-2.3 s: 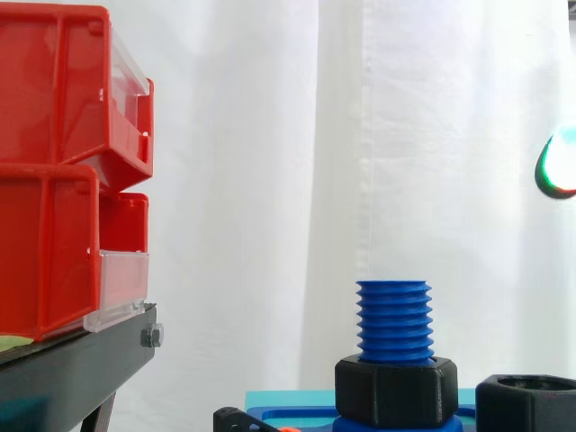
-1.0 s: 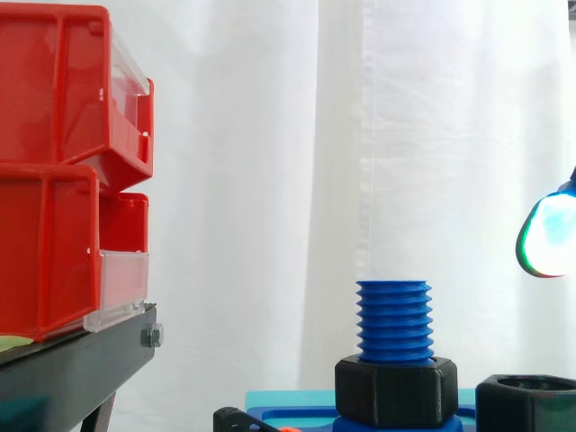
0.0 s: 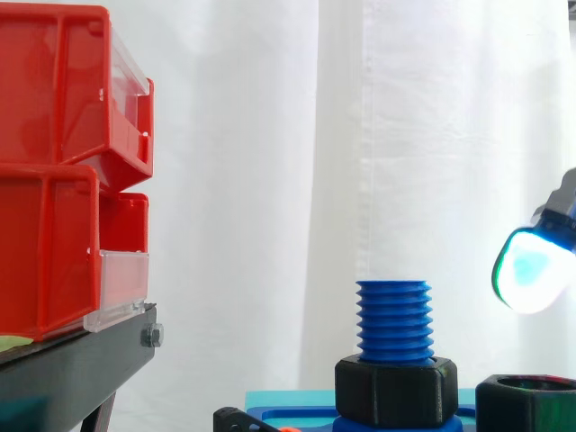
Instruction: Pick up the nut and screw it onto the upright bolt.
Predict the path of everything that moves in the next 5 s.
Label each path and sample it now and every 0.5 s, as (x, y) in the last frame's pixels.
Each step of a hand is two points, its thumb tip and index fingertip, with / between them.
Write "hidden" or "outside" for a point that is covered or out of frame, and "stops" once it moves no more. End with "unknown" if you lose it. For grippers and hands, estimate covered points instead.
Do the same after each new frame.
five-fingered robot hand: (574, 337)/(520, 303) (574, 365)/(502, 330) (574, 367)/(500, 334) (574, 344)/(492, 324) (574, 349)/(487, 327) (570, 357)/(484, 329) (570, 358)/(486, 331) (573, 361)/(490, 336) (574, 363)/(495, 342) (574, 370)/(495, 345) (574, 376)/(493, 348)

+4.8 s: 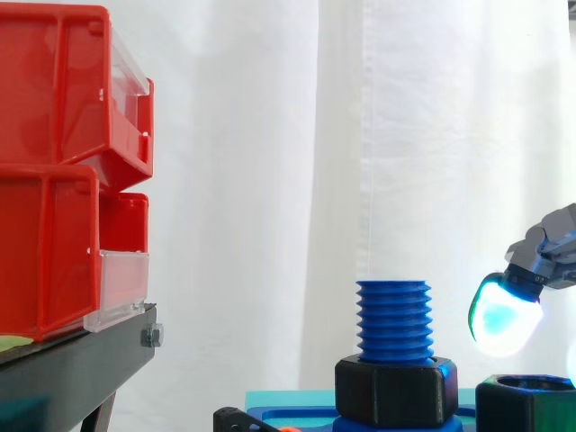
black hex nut: (539, 411) (539, 411) (539, 411) (539, 411) (541, 411) (534, 389) (555, 301) (544, 187) (452, 121) (400, 193) (393, 221)
five-fingered robot hand: (574, 374)/(494, 347) (574, 380)/(491, 349) (574, 395)/(491, 364) (573, 418)/(494, 389) (571, 420)/(507, 397) (571, 391)/(500, 375) (574, 290)/(514, 301) (561, 171)/(501, 210) (490, 89)/(399, 165) (436, 163)/(349, 231) (430, 192)/(340, 257)

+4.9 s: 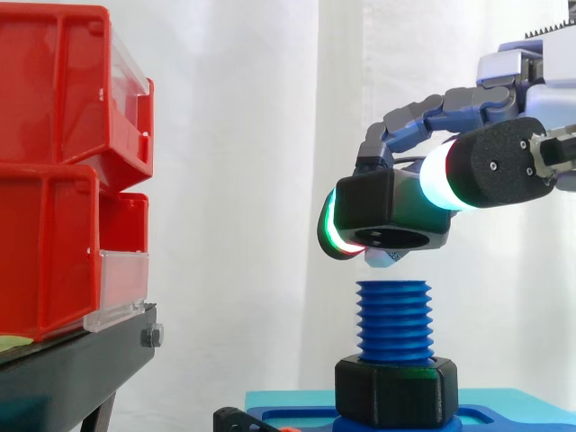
black hex nut: (392, 210) (395, 266) (397, 269) (397, 270) (397, 270) (395, 270) (394, 273) (393, 276) stops
five-fingered robot hand: (429, 180)/(340, 247) (432, 241)/(339, 301) (434, 244)/(340, 305) (438, 252)/(343, 315) (440, 257)/(344, 320) (440, 258)/(339, 319) (423, 169)/(318, 278) (407, 79)/(297, 238) (397, 10)/(282, 213) (408, 37)/(285, 254) (399, 104)/(267, 312)

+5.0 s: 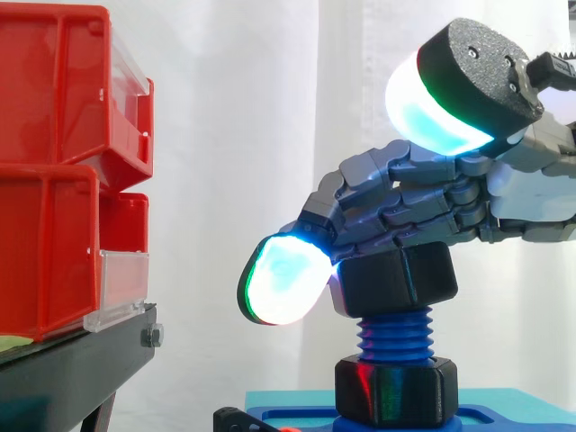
black hex nut: (393, 280) (400, 290) (402, 292) (401, 293) (396, 295) (396, 295) (396, 295) (396, 295) (395, 296) (400, 294) (394, 300)
five-fingered robot hand: (399, 104)/(267, 312) (392, 124)/(284, 325) (380, 128)/(305, 312) (368, 135)/(349, 302) (361, 95)/(330, 255) (356, 59)/(263, 205) (375, 44)/(251, 240) (402, 65)/(282, 290) (408, 103)/(287, 300) (400, 141)/(322, 310) (398, 164)/(367, 311)

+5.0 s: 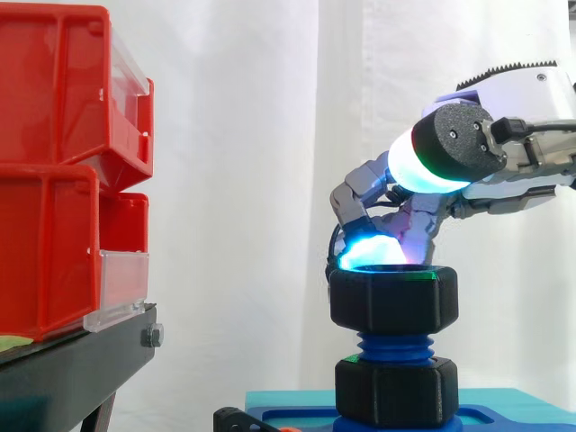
five-fingered robot hand: (398, 164)/(367, 311) (386, 104)/(293, 244) (381, 72)/(275, 227) (392, 88)/(284, 259) (402, 124)/(313, 289) (403, 153)/(348, 296) (395, 178)/(374, 293) (378, 102)/(285, 235) (383, 90)/(276, 245) (393, 95)/(286, 271) (403, 99)/(297, 298)

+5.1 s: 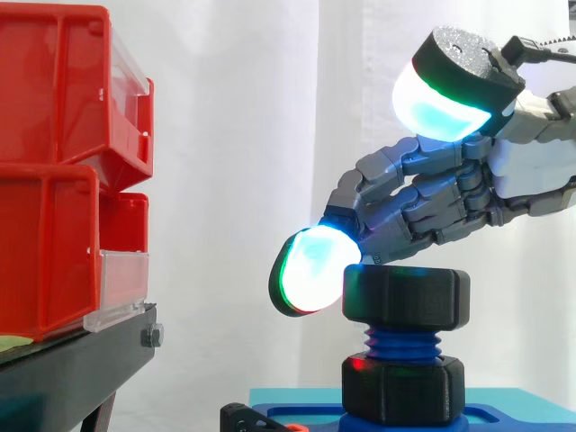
black hex nut: (406, 298) (405, 300) (397, 305) (395, 305) (395, 305) (395, 305) (395, 305) (397, 307) stops
five-fingered robot hand: (405, 100)/(299, 303) (405, 128)/(335, 311) (409, 163)/(398, 311) (419, 131)/(406, 274) (409, 75)/(336, 235) (402, 57)/(289, 240) (402, 96)/(277, 304) (414, 140)/(282, 319) (420, 169)/(288, 311) (409, 147)/(290, 286) (398, 124)/(293, 261)

